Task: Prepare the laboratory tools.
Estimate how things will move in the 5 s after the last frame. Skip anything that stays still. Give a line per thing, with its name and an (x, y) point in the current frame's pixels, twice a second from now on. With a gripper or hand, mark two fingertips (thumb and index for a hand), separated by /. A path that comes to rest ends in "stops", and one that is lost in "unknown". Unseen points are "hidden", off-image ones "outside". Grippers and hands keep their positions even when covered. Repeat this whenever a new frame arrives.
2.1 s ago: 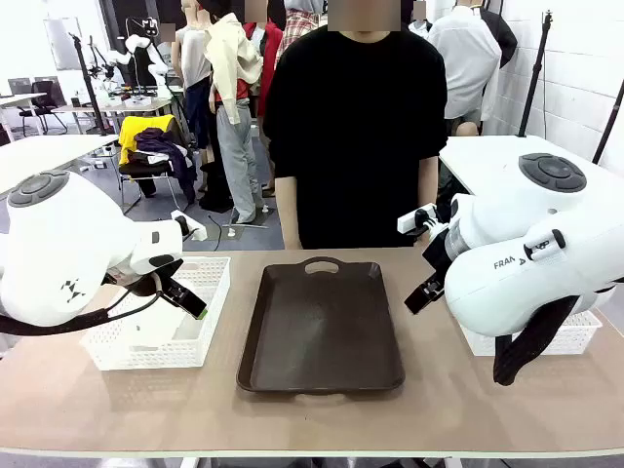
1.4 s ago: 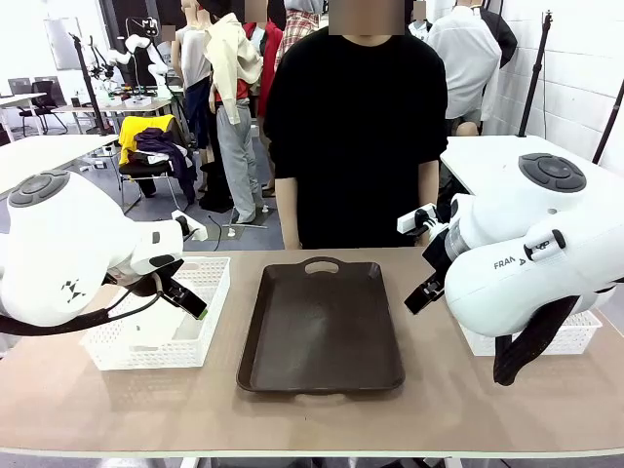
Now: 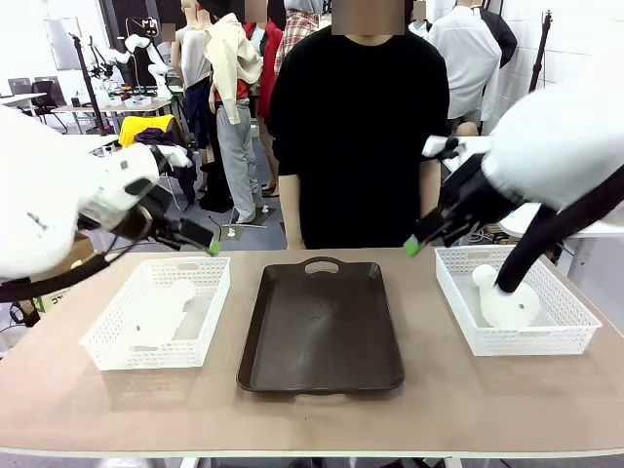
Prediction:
hand on the right: outside outside outside outside outside (494, 203)/(508, 207) (480, 204)/(494, 216) (466, 205)/(481, 226) (454, 205)/(470, 233) (450, 203)/(467, 230) (447, 201)/(462, 227)
robot's left gripper: (218, 248)/(184, 244) (163, 191)/(149, 215) (95, 187)/(99, 227) (32, 201)/(54, 249) (70, 209)/(85, 256) (59, 208)/(76, 256) stops
robot's right gripper: (445, 242)/(411, 247) (488, 214)/(475, 183) (517, 226)/(520, 183) (528, 234)/(535, 189) (515, 238)/(520, 194) (518, 238)/(523, 194) (518, 238)/(523, 194) (518, 238)/(523, 194) (518, 238)/(523, 194) (534, 214)/(525, 180) (520, 204)/(482, 204)

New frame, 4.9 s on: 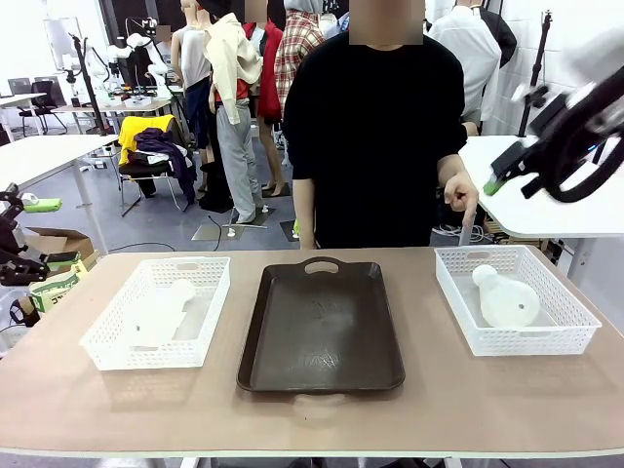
hand on the right: (448, 201)/(462, 227) (446, 203)/(461, 227) (447, 204)/(463, 229) (441, 212)/(455, 231) (429, 227)/(438, 232) outside outside outside outside outside outside
robot's right gripper: (524, 195)/(490, 189) (530, 246)/(489, 252) (525, 259)/(484, 263) (519, 271)/(479, 273) (516, 277)/(475, 278) (511, 279)/(471, 280) (504, 283)/(470, 283) (497, 283)/(476, 283) stops

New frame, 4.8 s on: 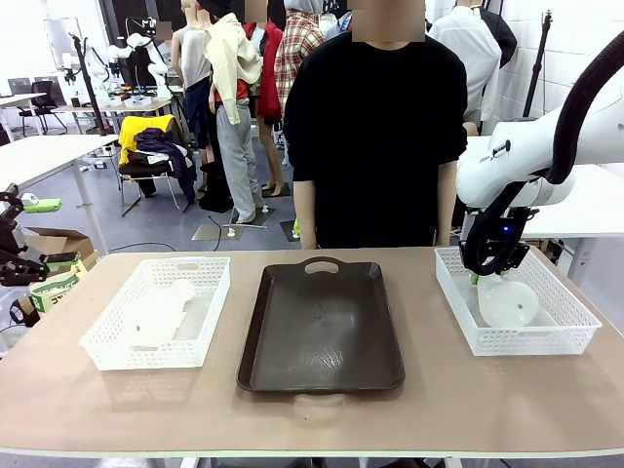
translucent white conical flask: (504, 297) (504, 297) (508, 287) (507, 258) (509, 252) (509, 252) (509, 252) (467, 242) (414, 244) (377, 267) (363, 280)
hand on the left: outside outside outside (332, 247)/(324, 253) (346, 191)/(344, 203) (339, 202)/(329, 218) (332, 213)/(314, 233) (326, 219)/(308, 239) (319, 225)/(302, 242) (288, 203)/(270, 194) (262, 183)/(244, 149)
robot's right gripper: (497, 283)/(475, 283) (497, 284)/(476, 284) (502, 273)/(479, 272) (499, 246)/(476, 246) (499, 233)/(475, 233) (500, 234)/(476, 233) (500, 234)/(476, 233) (470, 219)/(448, 223) (388, 224)/(372, 233) (349, 254)/(335, 265) (340, 268)/(327, 279)

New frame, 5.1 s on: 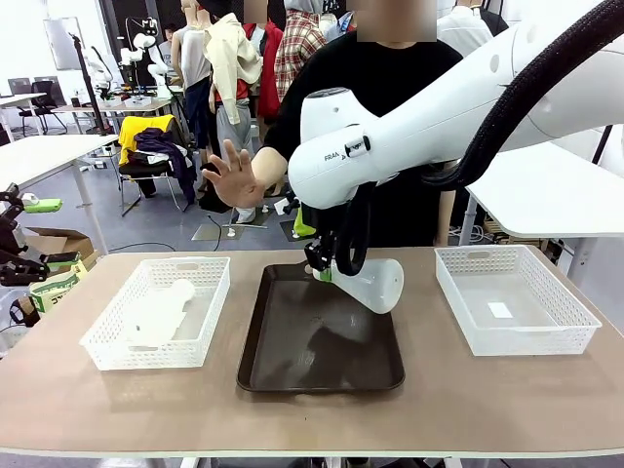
translucent white conical flask: (363, 281) (363, 281) (363, 281) (363, 281) (363, 281) (363, 281) (363, 281) (363, 281) (363, 281) (339, 265) (316, 250)
hand on the left: (262, 185)/(245, 151) (262, 189)/(245, 154) (260, 203)/(247, 162) (258, 230)/(248, 189) (260, 237)/(242, 211) (262, 245)/(235, 232) (255, 226)/(234, 260) (273, 252)/(240, 255) (281, 241)/(257, 255) outside outside
robot's right gripper: (340, 268)/(327, 279) (340, 268)/(326, 280) (340, 268)/(326, 280) (340, 268)/(326, 280) (340, 268)/(326, 280) (340, 268)/(326, 280) (340, 268)/(326, 280) (340, 268)/(326, 280) (340, 268)/(326, 280) (336, 264)/(323, 276) (300, 229)/(289, 239)

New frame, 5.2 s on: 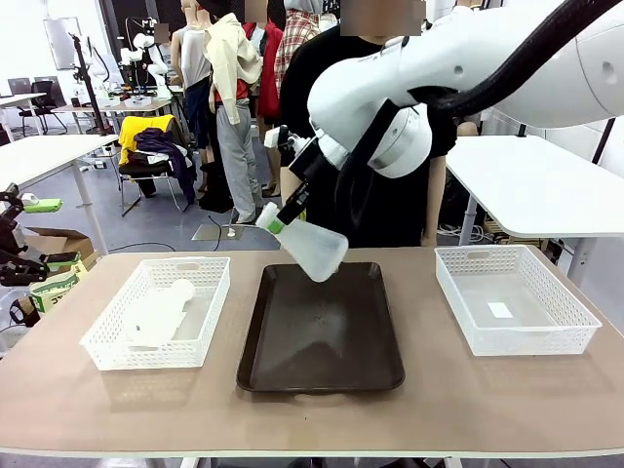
translucent white conical flask: (306, 244) (307, 248) (308, 252) (310, 253) (311, 250) (313, 253) (313, 261) (313, 268) (315, 272) (318, 277) (318, 277)
robot's right gripper: (277, 219)/(270, 229) (288, 215)/(289, 223) (286, 217)/(287, 226) (285, 228)/(291, 238) (294, 220)/(300, 232) (305, 222)/(308, 230) (303, 236)/(305, 243) (304, 237)/(307, 246) (307, 236)/(312, 249) (311, 246)/(316, 259) (318, 244)/(323, 257)

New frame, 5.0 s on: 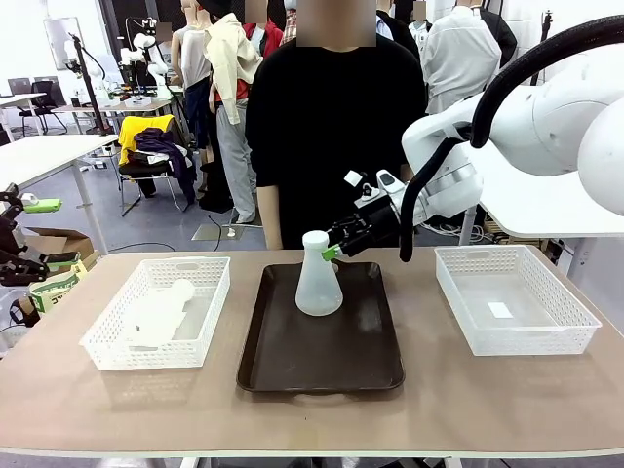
hand on the left: outside outside outside outside outside outside (235, 223)/(204, 240) (240, 221)/(208, 239) (245, 219)/(212, 238) stops
robot's left gripper: (60, 209)/(77, 257) (60, 209)/(77, 257) (60, 209)/(77, 257) (60, 209)/(77, 257) (60, 209)/(77, 257) (60, 209)/(77, 257) (60, 209)/(77, 257) (60, 209)/(77, 257) (69, 208)/(81, 253) (137, 202)/(107, 227) (144, 237)/(98, 249)
robot's right gripper: (318, 244)/(323, 257) (317, 247)/(321, 260) (318, 245)/(323, 258) (352, 226)/(354, 237) (393, 202)/(392, 212) (401, 202)/(400, 214) stops

